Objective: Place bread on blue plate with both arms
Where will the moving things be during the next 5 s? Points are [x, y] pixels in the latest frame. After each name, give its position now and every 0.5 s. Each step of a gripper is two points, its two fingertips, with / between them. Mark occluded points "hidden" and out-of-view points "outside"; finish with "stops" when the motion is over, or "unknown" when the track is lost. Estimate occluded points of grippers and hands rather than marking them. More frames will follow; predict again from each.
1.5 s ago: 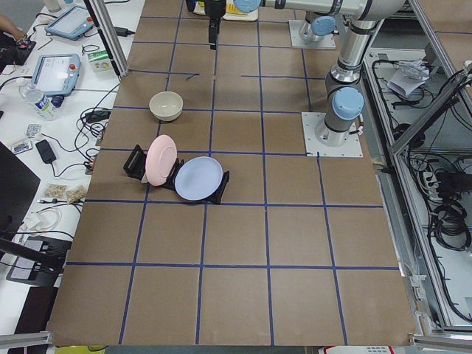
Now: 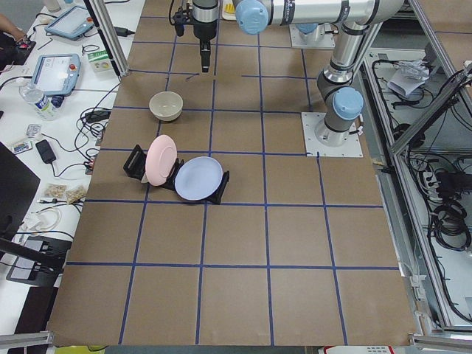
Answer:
blue plate: [198, 178] [198, 178] [198, 178] [198, 178] [198, 178] [199, 177] [201, 173] [204, 132] [207, 91] [210, 74] [213, 73]
left gripper: [205, 72]/[205, 69] [209, 114]/[207, 111] [212, 156]/[209, 152] [216, 196]/[212, 193] [214, 199]/[210, 195] [215, 197]/[211, 194] [216, 192]/[213, 189] [212, 150]/[210, 147] [208, 107]/[208, 105] [207, 89]/[207, 86] [207, 85]/[207, 82]

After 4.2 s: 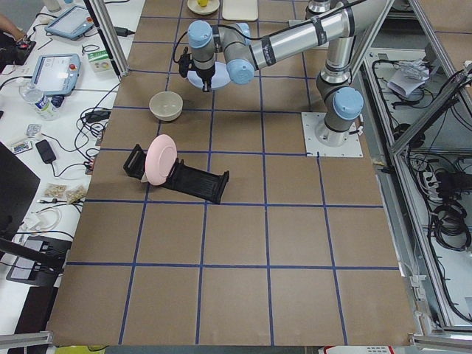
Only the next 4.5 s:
left gripper: [206, 91]/[206, 88] [207, 88]/[207, 85] [207, 84]/[207, 81] [208, 80]/[208, 76] [218, 65]/[218, 61] [226, 53]/[226, 49] stops
right gripper: outside outside outside outside outside [213, 67]/[213, 60] [215, 68]/[215, 62] [217, 67]/[217, 60] [219, 56]/[219, 51] [221, 49]/[221, 44]

